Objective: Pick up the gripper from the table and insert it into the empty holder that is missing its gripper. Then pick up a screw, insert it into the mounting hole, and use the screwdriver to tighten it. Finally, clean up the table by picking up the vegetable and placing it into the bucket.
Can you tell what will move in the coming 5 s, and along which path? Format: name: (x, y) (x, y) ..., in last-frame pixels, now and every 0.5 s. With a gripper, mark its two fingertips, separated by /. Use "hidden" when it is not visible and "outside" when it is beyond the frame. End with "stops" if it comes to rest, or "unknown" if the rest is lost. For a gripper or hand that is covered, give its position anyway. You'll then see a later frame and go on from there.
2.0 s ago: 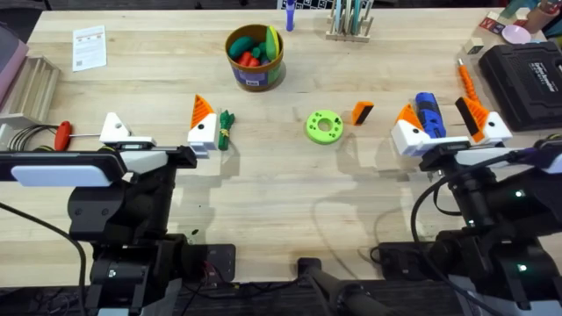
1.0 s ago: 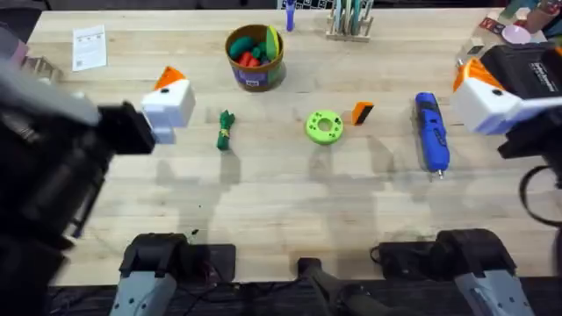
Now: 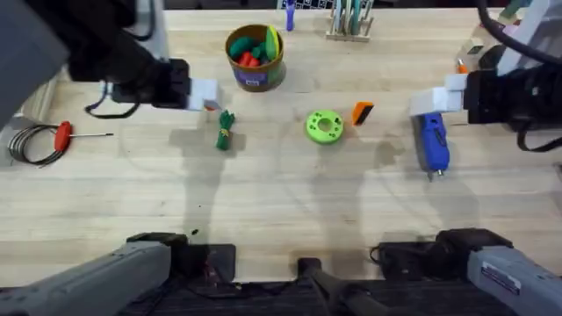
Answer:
left gripper: (155, 105)/(209, 110) (195, 123)/(237, 130) (205, 128)/(237, 137) (208, 121)/(218, 129) (189, 95)/(204, 104) (149, 81)/(186, 86) (132, 83)/(195, 87) (129, 89)/(199, 93) (118, 74)/(197, 74) (106, 57)/(203, 43) (116, 71)/(217, 70)

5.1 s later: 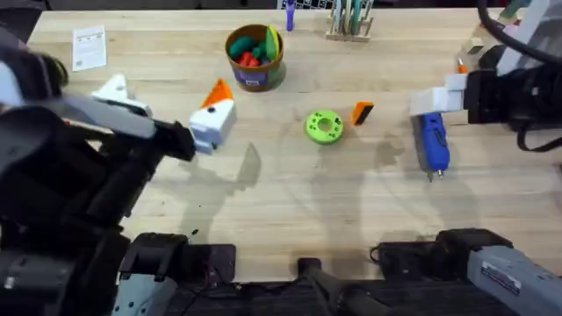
left gripper: (119, 75)/(220, 78) (135, 84)/(231, 90) (140, 88)/(235, 96) (197, 105)/(273, 145) (230, 124)/(289, 181) (237, 129)/(292, 193) stops
right gripper: (434, 109)/(497, 107) (434, 109)/(497, 107) (434, 109)/(497, 107) (434, 109)/(497, 107) (434, 109)/(497, 107) (434, 109)/(497, 107) (434, 109)/(497, 107) (434, 109)/(497, 107) (434, 109)/(497, 107) (407, 109)/(465, 108) (361, 109)/(411, 110)

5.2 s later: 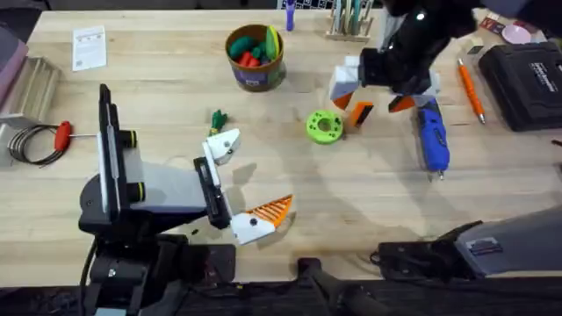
orange gripper finger with black pad: (362, 112) (362, 112) (362, 112) (362, 112) (362, 112) (365, 99) (366, 69) (335, 54) (313, 67) (310, 65) (316, 77)
right gripper: (343, 109)/(390, 111) (345, 108)/(388, 106) (347, 111)/(384, 109) (351, 117)/(379, 116) (356, 114)/(372, 114) (363, 98)/(372, 101) (364, 65)/(373, 73) (333, 49)/(342, 61) (310, 66)/(320, 77) (310, 62)/(319, 76) (319, 76)/(323, 89)

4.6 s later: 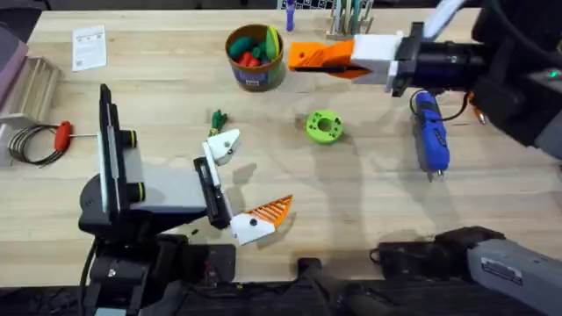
orange gripper finger with black pad: (314, 58) (317, 82) (306, 110) (287, 121) (272, 131) (264, 138) (256, 145) (251, 149) (247, 146) (238, 143) (236, 142)
right gripper: (316, 55)/(323, 70) (320, 81)/(323, 94) (312, 108)/(316, 118) (293, 117)/(298, 127) (279, 124)/(284, 135) (272, 131)/(277, 140) (265, 137)/(270, 146) (260, 140)/(265, 149) (254, 136)/(259, 146) (245, 134)/(251, 144) (240, 133)/(247, 145)

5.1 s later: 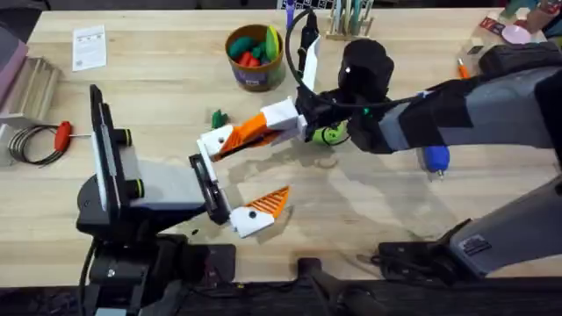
left gripper: (233, 126)/(289, 185) (247, 132)/(290, 188) (269, 142)/(292, 191) stops
right gripper: (239, 133)/(246, 145) (236, 130)/(247, 144) (239, 120)/(255, 139) (276, 105)/(298, 121) (320, 95)/(359, 101) (328, 101)/(367, 108) (326, 109)/(353, 119) (325, 115)/(344, 126) (326, 116)/(342, 126) (327, 118)/(340, 126) (330, 119)/(338, 125)

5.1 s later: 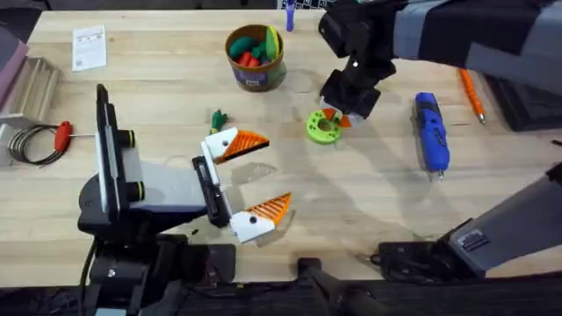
small black screw: (336, 121) (336, 121) (336, 121) (338, 72) (313, 76) hidden hidden hidden hidden hidden hidden
right gripper: (330, 119)/(338, 125) (334, 121)/(338, 124) (334, 121)/(338, 124) (335, 71)/(341, 74) (311, 74)/(315, 76) (276, 95)/(281, 98) (241, 117)/(246, 120) (231, 128)/(236, 132) (226, 135)/(231, 139) stops

